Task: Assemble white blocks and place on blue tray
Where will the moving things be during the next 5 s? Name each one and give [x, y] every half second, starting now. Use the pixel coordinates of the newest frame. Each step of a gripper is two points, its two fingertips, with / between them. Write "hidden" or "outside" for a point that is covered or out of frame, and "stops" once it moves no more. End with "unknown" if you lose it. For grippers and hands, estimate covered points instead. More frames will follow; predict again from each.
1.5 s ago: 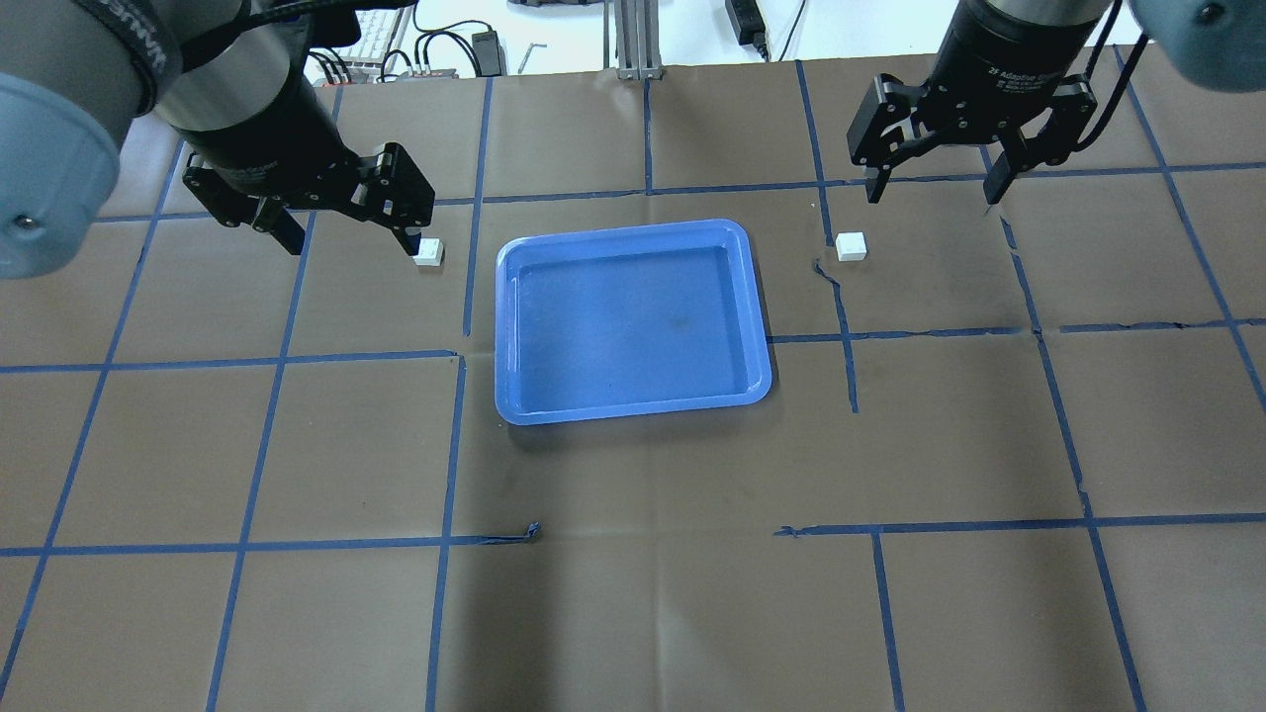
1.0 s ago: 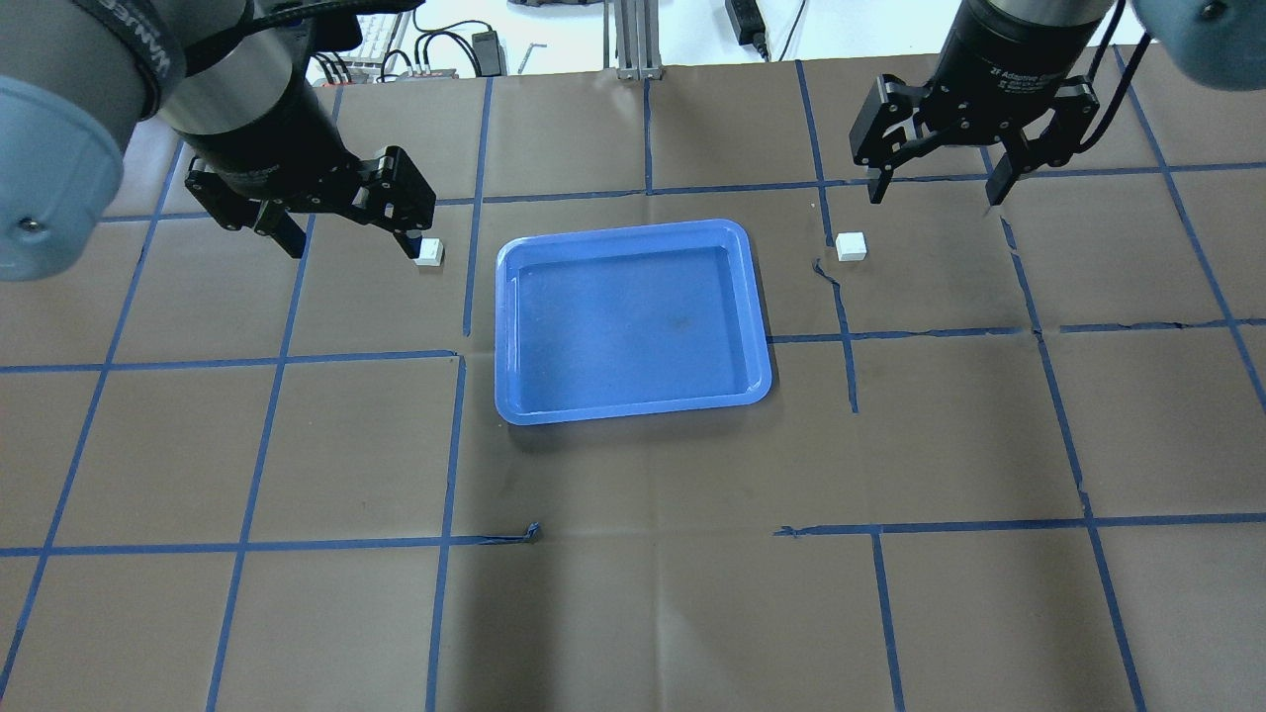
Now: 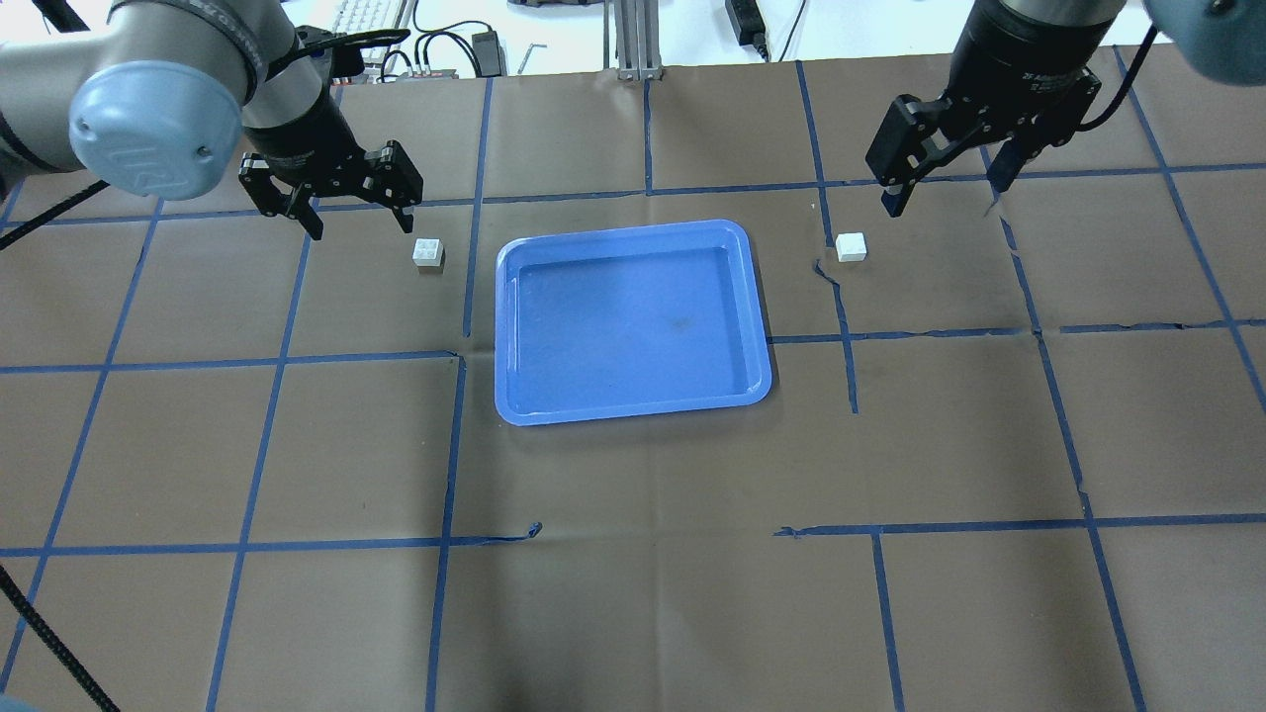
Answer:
white block: [427, 253] [427, 253] [427, 253] [427, 253] [427, 253] [426, 253] [429, 250] [480, 246] [568, 279] [621, 315] [634, 336]
robot's left gripper: [324, 234]/[406, 227] [358, 235]/[430, 231] [367, 243]/[432, 242] [377, 252]/[438, 250] [385, 255]/[445, 255] [398, 260]/[445, 259] [411, 255]/[433, 257] [467, 251]/[487, 261] [559, 277]/[569, 297] [615, 311]/[617, 334] [624, 333]/[626, 356]
robot's right gripper: [894, 208]/[991, 185] [921, 212]/[979, 159] [932, 202]/[940, 131] [962, 130]/[947, 61] [949, 127]/[933, 64] [922, 189]/[905, 131] [898, 244]/[886, 186] [880, 274]/[867, 218] [875, 276]/[864, 220] [869, 272]/[860, 227] [864, 266]/[857, 232]

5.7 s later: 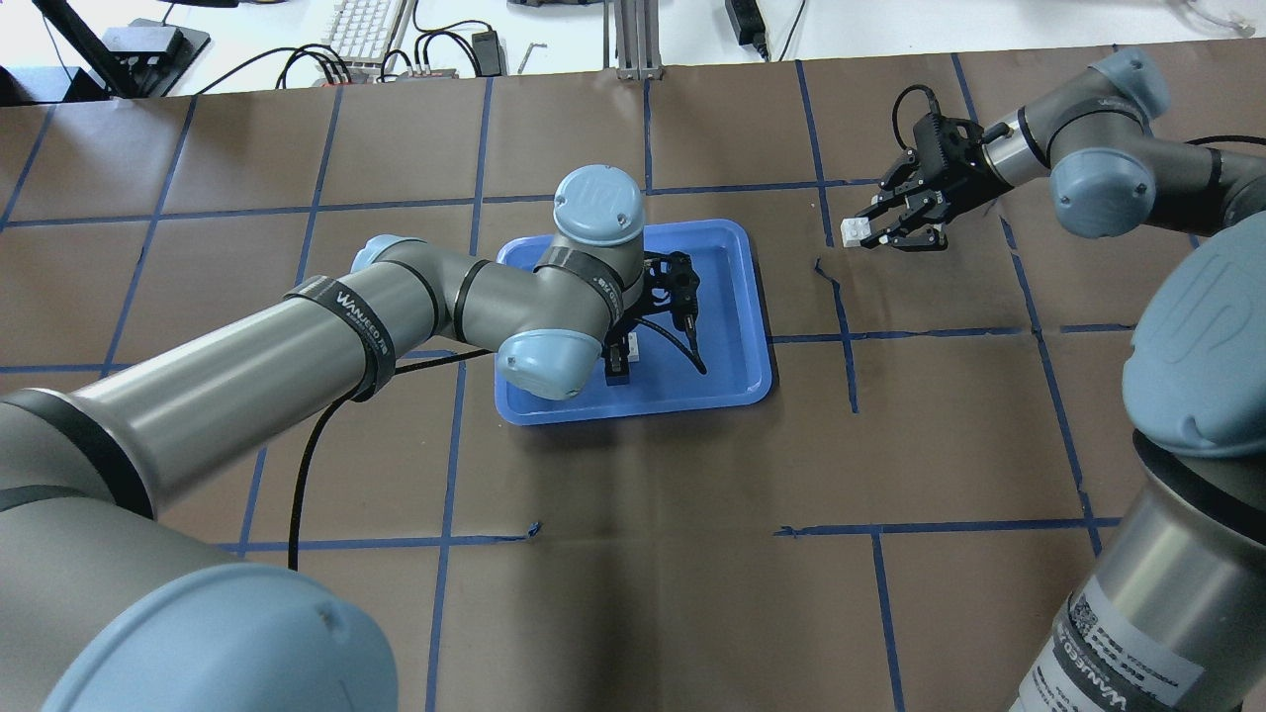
white block: [857, 231] [815, 246] [773, 261] [732, 276] [694, 300] [663, 323] [654, 338] [650, 343] stops
robot's left gripper: [613, 330]/[617, 372] [590, 302]/[600, 363] [500, 285]/[522, 351] [435, 276]/[470, 350] [370, 268]/[447, 315] [342, 272]/[443, 276] [321, 254]/[424, 245] [311, 247]/[414, 237] stops
robot's right gripper: [867, 241]/[863, 219] [878, 224]/[874, 201] [845, 258]/[840, 234] [746, 288]/[746, 264] [680, 321]/[682, 296] [669, 338]/[670, 314] [662, 351]/[663, 327] [660, 356]/[661, 332] stops

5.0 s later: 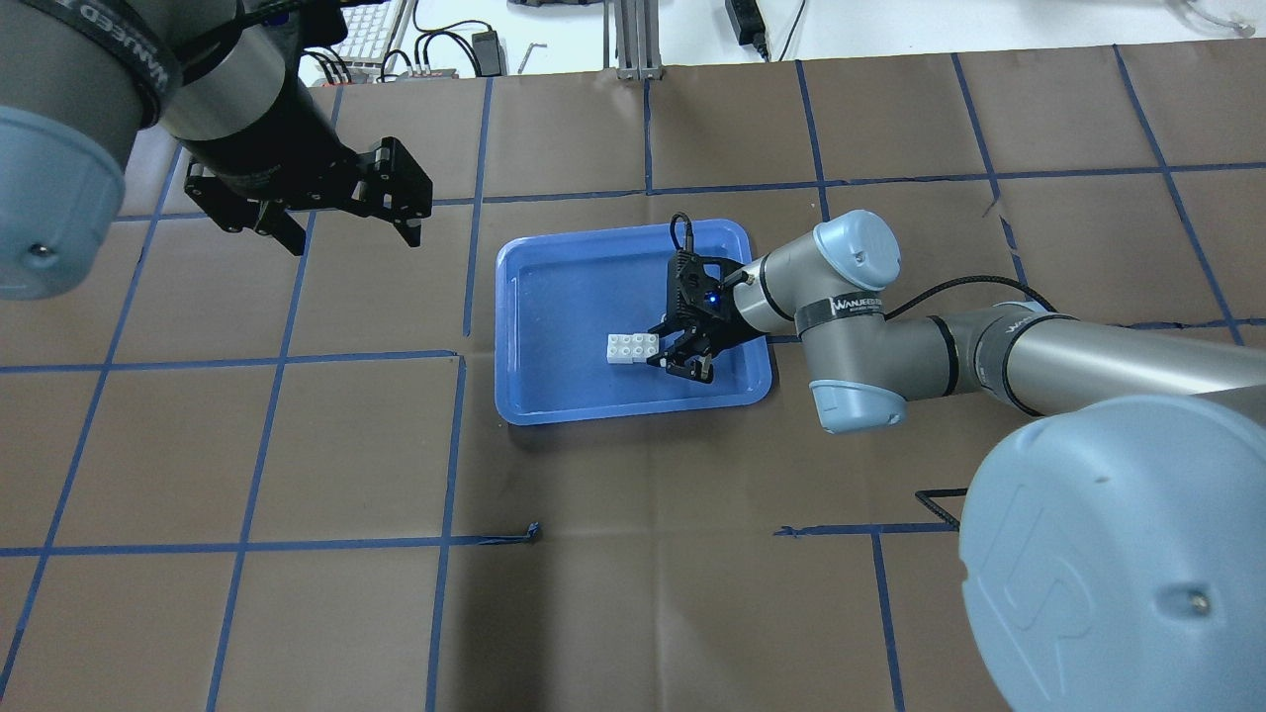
robot's right gripper: [655, 360]/[656, 336] [655, 361]/[656, 337] [655, 364]/[656, 340] [655, 364]/[656, 340] [655, 363]/[655, 339] [655, 363]/[655, 339] [654, 366]/[655, 330] [658, 351]/[664, 288] [693, 302]/[709, 240] [749, 260]/[791, 206] [802, 258]/[879, 227]

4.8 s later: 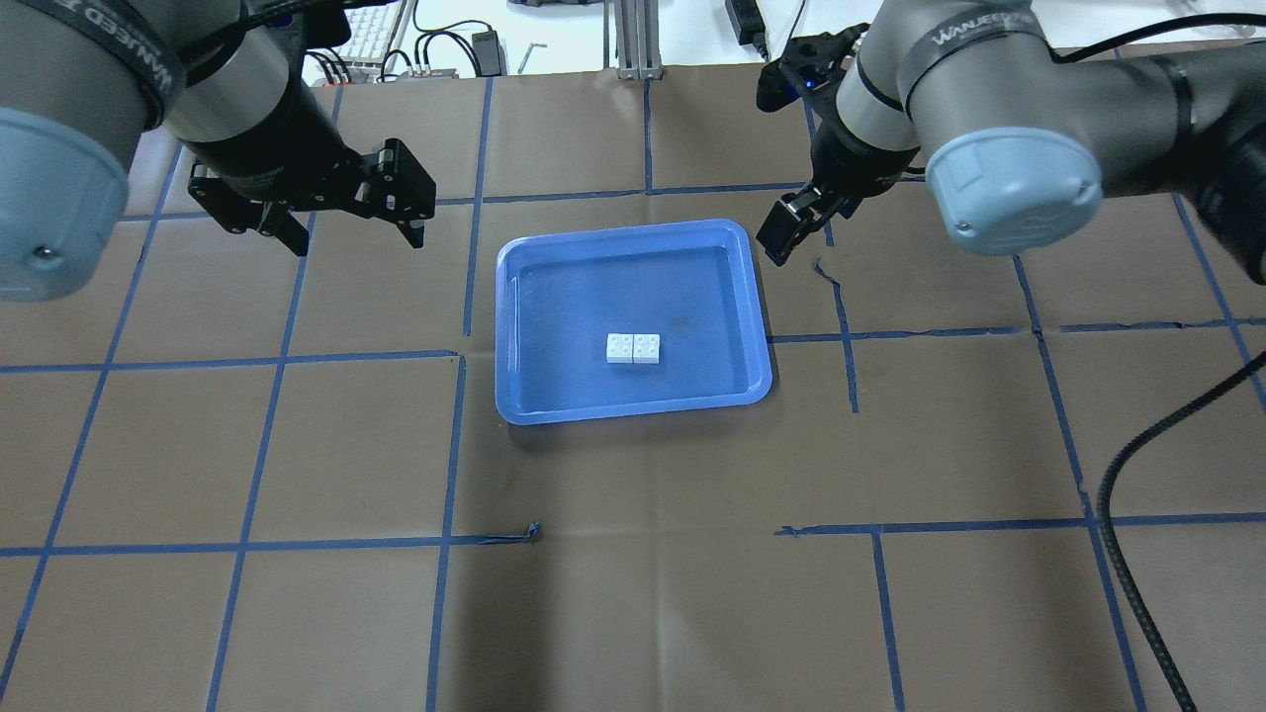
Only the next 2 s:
robot's right gripper: [779, 257]/[842, 216] [827, 248]/[918, 229] [860, 221]/[961, 204] [880, 215]/[983, 200] [889, 211]/[994, 197]

